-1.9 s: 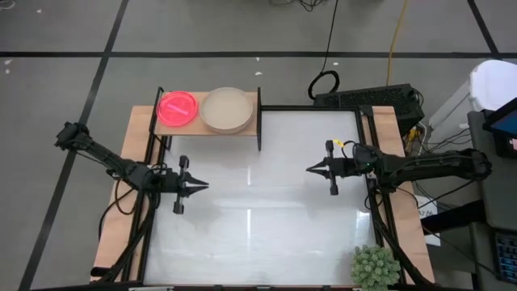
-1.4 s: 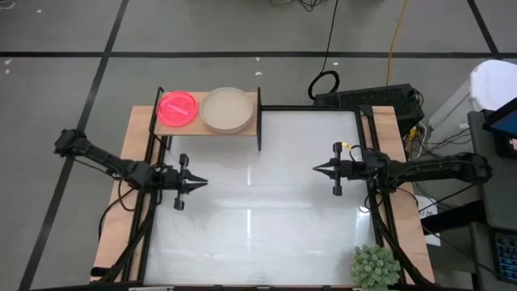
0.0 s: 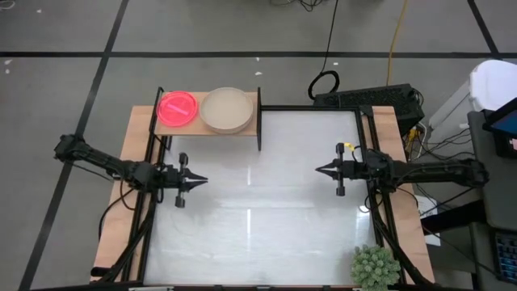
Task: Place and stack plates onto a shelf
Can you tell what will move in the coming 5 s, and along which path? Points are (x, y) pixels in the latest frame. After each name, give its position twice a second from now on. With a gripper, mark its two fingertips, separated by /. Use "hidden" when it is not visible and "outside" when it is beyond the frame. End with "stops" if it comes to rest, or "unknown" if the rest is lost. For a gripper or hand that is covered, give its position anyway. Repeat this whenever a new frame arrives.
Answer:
robot's left gripper: (208, 180)/(208, 183) (204, 176)/(204, 178) (202, 174)/(202, 176) stops
robot's right gripper: (315, 170)/(315, 170) (319, 172)/(319, 172) (321, 171)/(321, 171) (322, 182)/(322, 182) stops

